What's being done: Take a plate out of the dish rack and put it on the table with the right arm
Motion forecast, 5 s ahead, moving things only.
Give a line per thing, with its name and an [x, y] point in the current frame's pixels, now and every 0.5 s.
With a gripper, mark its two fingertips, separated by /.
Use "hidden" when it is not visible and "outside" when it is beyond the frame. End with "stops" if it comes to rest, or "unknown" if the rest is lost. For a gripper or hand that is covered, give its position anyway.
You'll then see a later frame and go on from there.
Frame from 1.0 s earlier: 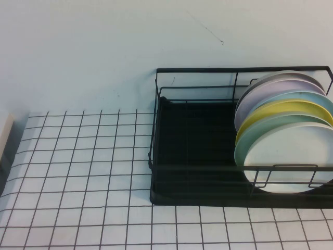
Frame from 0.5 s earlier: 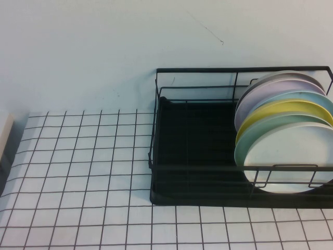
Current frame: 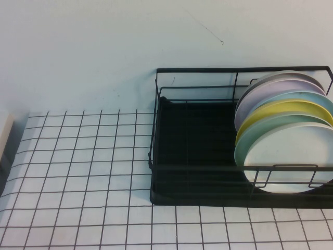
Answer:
white plate: [291, 158] [291, 158] [291, 158] [291, 158] [291, 158] [291, 158] [291, 158] [291, 158] [297, 146] [300, 157] [283, 228]
right gripper: outside outside outside outside outside outside outside [324, 144]/[329, 133] [321, 133]/[324, 123] outside [325, 245]/[327, 249]

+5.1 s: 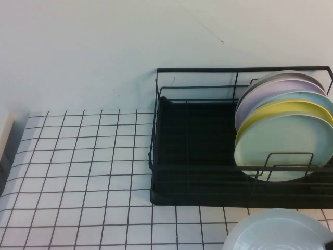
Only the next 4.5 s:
white plate: [280, 242] [264, 247] [255, 248] stops

